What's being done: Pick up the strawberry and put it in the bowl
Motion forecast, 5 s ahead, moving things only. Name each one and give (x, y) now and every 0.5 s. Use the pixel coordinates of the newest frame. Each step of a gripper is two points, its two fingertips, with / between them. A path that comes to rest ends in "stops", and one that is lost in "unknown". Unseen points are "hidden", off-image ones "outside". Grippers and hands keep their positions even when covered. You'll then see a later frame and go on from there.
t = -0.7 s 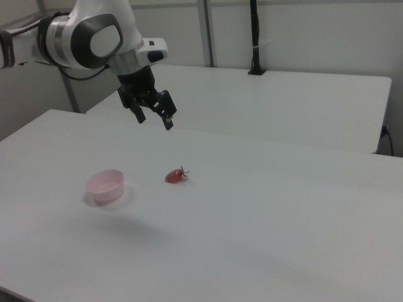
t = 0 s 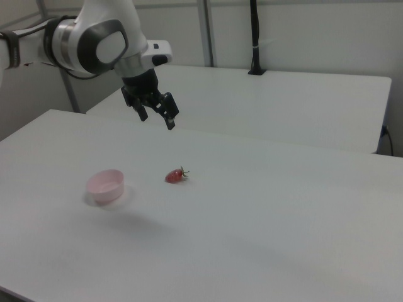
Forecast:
red strawberry: (176, 176) (176, 176) (176, 176) (172, 176) (164, 176) (165, 177) (166, 178) (166, 179) (164, 179) stops
gripper: (172, 126)/(147, 119) (174, 141)/(153, 131) (170, 170)/(153, 158) (180, 175)/(166, 161) (178, 178)/(169, 168) (177, 175)/(172, 171) (177, 171)/(173, 168) (175, 155)/(170, 152) (174, 172)/(157, 161) (173, 186)/(154, 179) (170, 186)/(158, 183)

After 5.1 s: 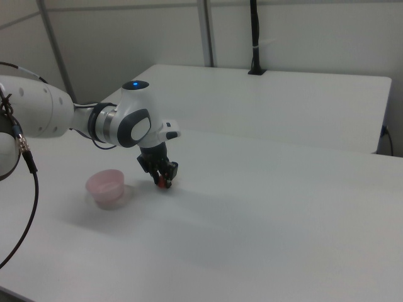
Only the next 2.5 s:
red strawberry: (162, 181) (157, 167) (151, 153) (125, 162) (101, 174) (106, 182)
gripper: (169, 186)/(159, 183) (171, 180)/(162, 178) (162, 158)/(152, 155) (116, 168)/(105, 166) (109, 180)/(95, 179) (117, 168)/(94, 165)

